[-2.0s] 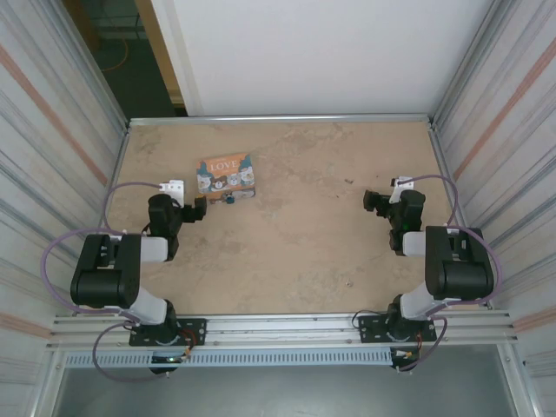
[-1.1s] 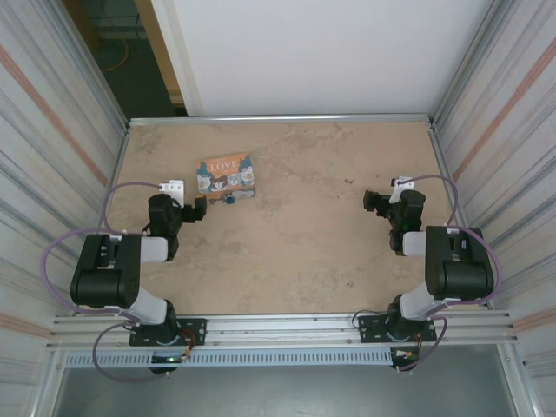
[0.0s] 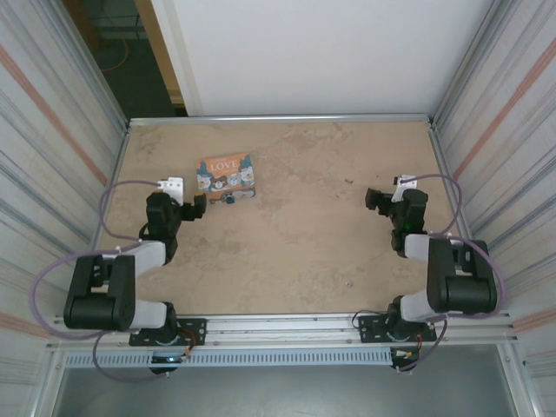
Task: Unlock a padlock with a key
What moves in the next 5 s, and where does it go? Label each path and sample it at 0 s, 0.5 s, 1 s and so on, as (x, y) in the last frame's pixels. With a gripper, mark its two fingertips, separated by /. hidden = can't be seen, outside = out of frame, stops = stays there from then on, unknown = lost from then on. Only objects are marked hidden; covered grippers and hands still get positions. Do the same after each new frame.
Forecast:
orange LOVE tin box: (226, 178) (226, 178) (226, 178) (226, 178) (238, 181) (255, 185) (272, 189) (279, 190) stops
small blue padlock: (229, 200) (229, 200) (229, 200) (229, 200) (239, 202) (252, 206) (266, 209) (271, 211) stops
robot's left gripper: (169, 190)/(199, 191) (164, 179)/(196, 178) (158, 186)/(184, 174) (179, 188)/(196, 171) (197, 176)/(211, 164) (214, 170)/(225, 164) (245, 171)/(257, 168) (258, 174)/(274, 173) (236, 164)/(255, 164) (228, 183)/(247, 183) (227, 184)/(246, 183)
robot's right gripper: (374, 188)/(403, 191) (380, 183)/(409, 189) (353, 178)/(377, 186) (302, 180)/(326, 186) (280, 180)/(303, 186) (286, 182)/(309, 187) (311, 186)/(337, 192) (338, 226)/(361, 233) (344, 268)/(360, 271) (345, 276)/(356, 278) (345, 279)/(354, 281)

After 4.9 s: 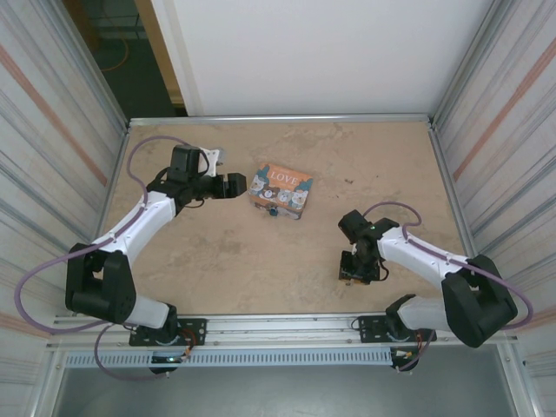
robot's left gripper: (227, 184)/(246, 183) (227, 184)/(246, 183) (227, 184)/(246, 183) (227, 184)/(246, 183) (224, 194)/(240, 187) (238, 209)/(243, 191) (260, 197)/(258, 173) (279, 196)/(273, 172) (277, 188)/(274, 175) (276, 184)/(275, 179) (276, 183)/(275, 180)
robot's right gripper: (345, 279)/(354, 281) (347, 284)/(355, 286) (347, 284)/(351, 285) (348, 281)/(349, 281) (333, 245)/(333, 245) (304, 206)/(304, 206) (274, 191)/(274, 191) (265, 188)/(265, 188) (265, 190)/(265, 190) (269, 191)/(269, 191) (272, 191)/(272, 191)

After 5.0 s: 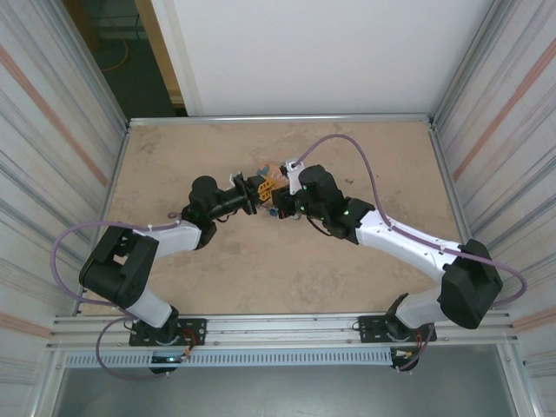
small metal key: hidden hidden (259, 175) (258, 175) (257, 175) (256, 175) (256, 175) (256, 175) (255, 176) (257, 177) (272, 185)
robot's left gripper: (276, 183)/(275, 180) (276, 183)/(276, 182) (262, 168)/(262, 167) (260, 162)/(260, 162) (260, 163)/(260, 163) (260, 163)/(260, 163) (260, 164)/(261, 164) (260, 163)/(260, 163) (260, 163)/(260, 163) (258, 163)/(259, 162) (235, 175)/(244, 173)
robot's right gripper: (272, 191)/(272, 191) (274, 192)/(274, 192) (286, 186)/(295, 184) (274, 181)/(280, 179) (258, 180)/(263, 178) (255, 180)/(258, 179) (253, 177)/(255, 176) (253, 177)/(255, 176) (253, 178)/(255, 178) (257, 179)/(257, 179) (276, 186)/(276, 186)

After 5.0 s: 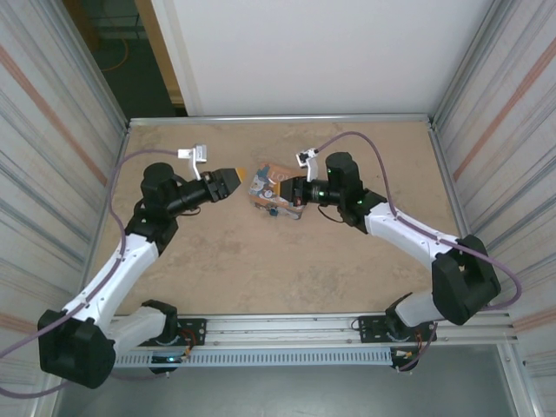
robot's left gripper: (236, 173)/(244, 171) (244, 207)/(253, 203) (257, 203)/(265, 198) (262, 195)/(270, 190) (265, 211)/(277, 211) (266, 207)/(278, 210) (270, 204)/(281, 207) (275, 205)/(284, 208) (277, 204)/(284, 206) (279, 204)/(283, 205) (281, 215)/(286, 214)
robot's right gripper: (275, 186)/(275, 186) (288, 197)/(288, 197) (293, 197)/(293, 197) (294, 196)/(294, 196) (293, 196)/(293, 196) (293, 196)/(293, 196) (292, 196)/(293, 196) (292, 196)/(292, 197) (292, 197)/(292, 197) (292, 197)/(292, 197) (300, 208)/(300, 208)

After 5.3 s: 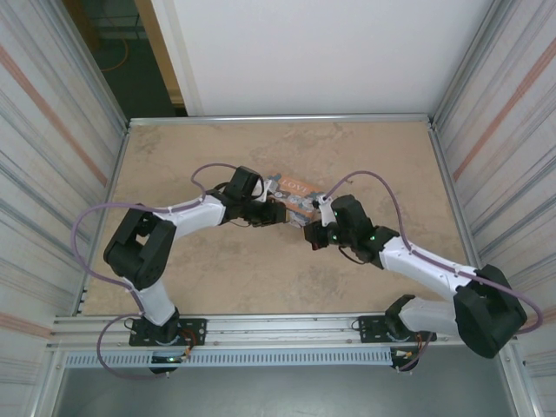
small metal key: hidden (305, 234) (304, 231) (300, 229) (298, 226) (296, 223) (295, 220) (294, 219) (293, 216) (292, 214) (291, 212)
robot's right gripper: (303, 229)/(303, 229) (303, 242)/(303, 242) (304, 238)/(304, 238) (301, 238)/(301, 238) (297, 233)/(297, 233) (296, 229)/(296, 229) (296, 229)/(296, 229) (296, 226)/(296, 226) (294, 224)/(294, 224) (292, 221)/(292, 221) (292, 218)/(292, 218)

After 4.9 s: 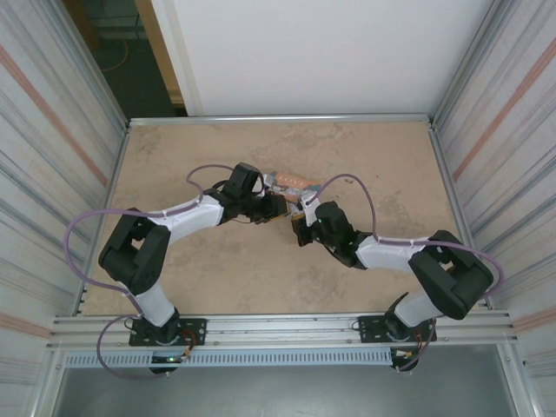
small metal key: (291, 212) (289, 211) (289, 210) (295, 217) (301, 225) (301, 228) (301, 228) (297, 233) stops
robot's left gripper: (286, 213)/(290, 211) (286, 213)/(290, 211) (286, 212)/(290, 210) (292, 220)/(296, 217) (294, 229)/(302, 225) (281, 223)/(290, 218) (267, 223)/(275, 219) (264, 232)/(270, 225) (271, 234)/(275, 227) (279, 234)/(282, 227) (287, 235)/(290, 228)
robot's right gripper: (292, 218)/(292, 218) (289, 217)/(289, 217) (290, 215)/(290, 215) (296, 223)/(296, 223) (301, 228)/(301, 228) (302, 229)/(302, 228) (301, 229)/(301, 229) (296, 234)/(296, 234) stops

